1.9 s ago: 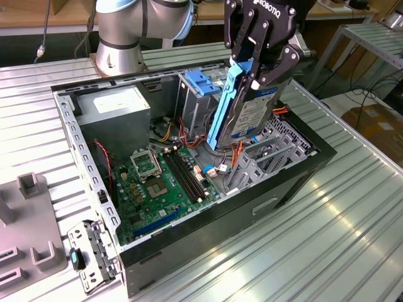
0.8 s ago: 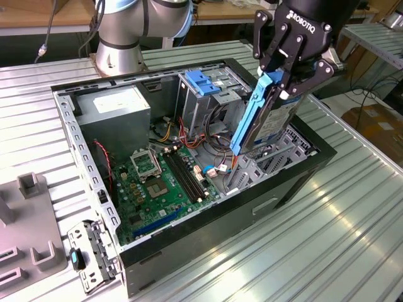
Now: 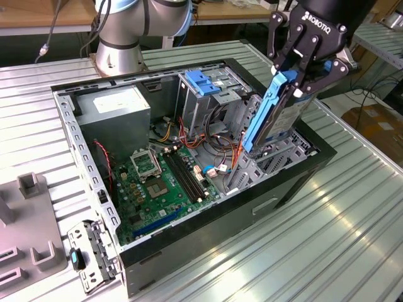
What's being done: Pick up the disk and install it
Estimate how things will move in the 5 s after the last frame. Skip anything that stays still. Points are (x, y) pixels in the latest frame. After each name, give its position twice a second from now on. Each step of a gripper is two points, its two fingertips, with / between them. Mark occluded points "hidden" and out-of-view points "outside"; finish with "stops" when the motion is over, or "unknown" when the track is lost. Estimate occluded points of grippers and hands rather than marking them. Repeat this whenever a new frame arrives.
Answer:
hard disk in blue caddy: (286, 110) (288, 112) (290, 113) (290, 115) (289, 116) (289, 117) stops
gripper: (275, 91)/(287, 103) (279, 91)/(291, 103) (280, 94)/(291, 106) (280, 96)/(292, 108) (279, 98)/(291, 109) (279, 98)/(290, 109) (279, 99)/(290, 110) stops

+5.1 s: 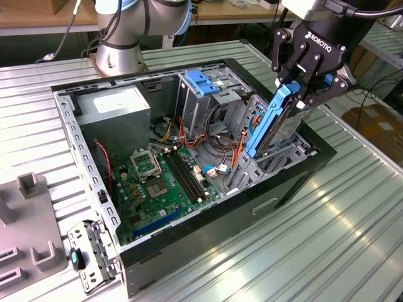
hard disk in blue caddy: (289, 120) (289, 120) (289, 121) (288, 122) (286, 126) (281, 133) (265, 156) (259, 165) stops
gripper: (279, 101)/(291, 113) (280, 101)/(291, 113) (279, 102)/(290, 114) (279, 103)/(290, 115) (278, 104)/(289, 115) (278, 104)/(289, 116) (277, 103)/(291, 117) (276, 106)/(289, 119) (278, 115)/(283, 120) (283, 120)/(284, 120) (285, 122)/(285, 122)

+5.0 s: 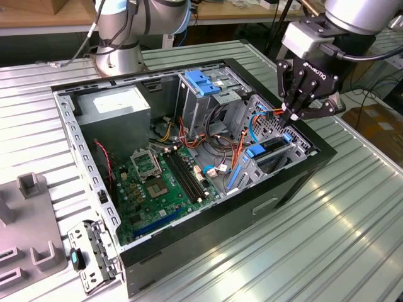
gripper: (285, 122)/(285, 122) (287, 125)/(287, 125) (286, 126)/(287, 126) (286, 126)/(287, 126) (287, 125)/(287, 125) (294, 123)/(294, 123) (296, 122)/(296, 122) (297, 121)/(297, 121) (299, 119)/(299, 119) (300, 118)/(301, 118) (301, 117)/(302, 117)

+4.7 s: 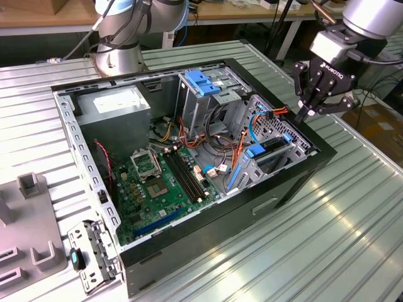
gripper: (301, 117)/(301, 118) (302, 117)/(302, 117) (301, 116)/(302, 117) (299, 113)/(299, 113) (297, 110)/(297, 110) (295, 106)/(295, 107) stops

